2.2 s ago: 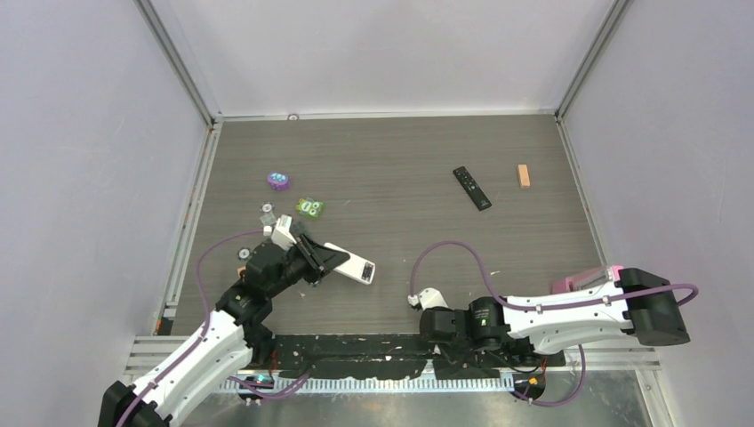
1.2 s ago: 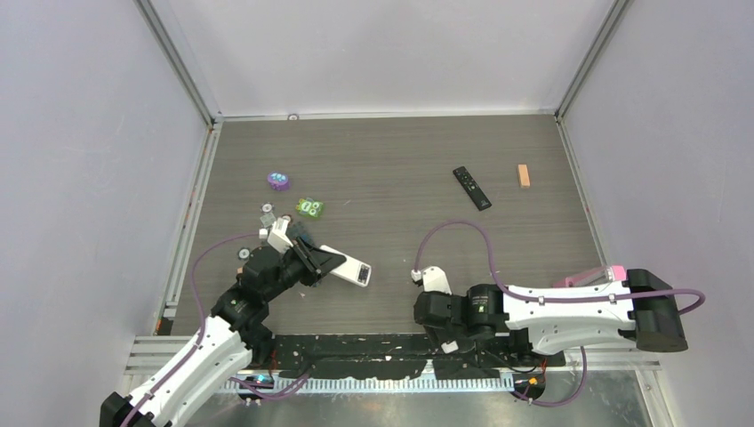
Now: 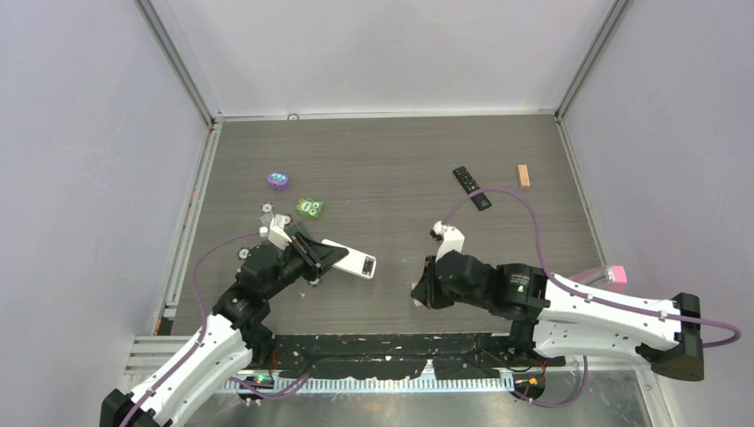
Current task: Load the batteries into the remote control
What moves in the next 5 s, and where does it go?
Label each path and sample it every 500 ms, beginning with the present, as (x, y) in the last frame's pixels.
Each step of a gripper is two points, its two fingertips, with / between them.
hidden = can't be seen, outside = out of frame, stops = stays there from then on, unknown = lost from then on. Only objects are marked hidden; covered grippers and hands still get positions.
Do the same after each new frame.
white remote control: (349, 258) (350, 242) stops
white battery cover: (416, 296) (370, 237) (363, 230) (363, 233) (362, 237) (366, 242) stops
robot's left gripper: (343, 252)/(345, 249) (345, 235)/(345, 231) stops
robot's right gripper: (414, 294)/(415, 294) (369, 239)/(369, 239) (362, 227)/(362, 227) (361, 232)/(361, 232) (361, 234)/(361, 234) (371, 236)/(371, 239) (376, 239)/(378, 244) (383, 242)/(388, 250) (370, 240)/(384, 251) (369, 246)/(374, 250) (370, 246)/(373, 249)

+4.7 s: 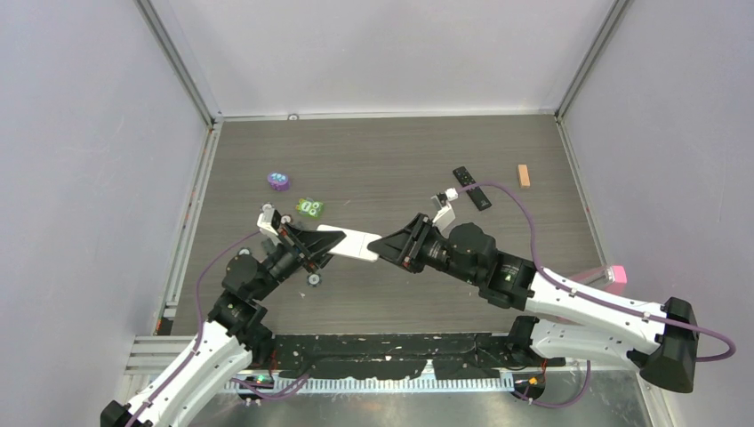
white remote control: (349, 243) (346, 239) (347, 242) (349, 246) (353, 255) (356, 264) (356, 267) (352, 262) (396, 221) hidden hidden
white battery cover: (369, 248) (368, 244) (366, 251) (366, 260) (369, 274) (370, 286) (369, 289) (366, 284) hidden hidden hidden
robot's left gripper: (344, 234)/(343, 231) (344, 233)/(342, 230) (339, 224)/(338, 221) (346, 234)/(346, 232) (351, 243)/(352, 243) (360, 256)/(360, 257) (360, 255)/(360, 257) (359, 257)/(358, 261) (316, 238)/(339, 239) (294, 253)/(322, 251) (289, 267)/(319, 263)
robot's right gripper: (370, 246)/(373, 249) (368, 245)/(371, 248) (359, 239)/(362, 242) (358, 248)/(372, 253) (387, 274)/(401, 255) (365, 285)/(372, 267) (363, 289)/(367, 275) (360, 287)/(361, 282) (395, 244)/(400, 241) (457, 214)/(462, 211) (458, 206)/(462, 202)

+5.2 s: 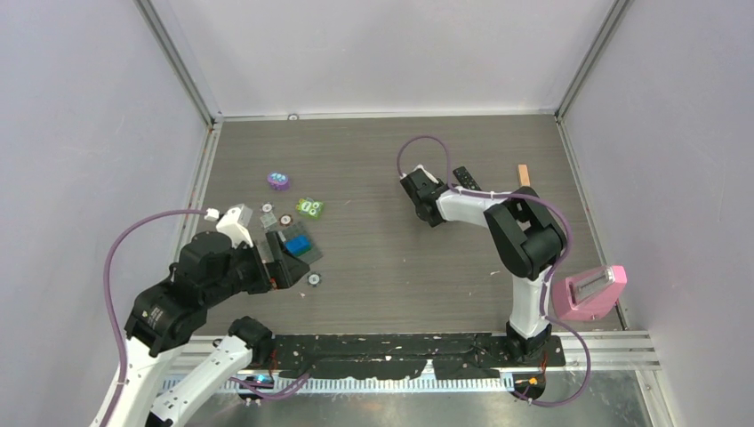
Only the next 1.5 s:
robot's left gripper: (276, 271)/(308, 266) (265, 275)/(300, 274) (253, 274)/(287, 274) (229, 277)/(263, 276)
robot's right gripper: (456, 209)/(462, 203) (442, 219)/(460, 205) (459, 209)/(496, 202) (564, 225)/(607, 228)

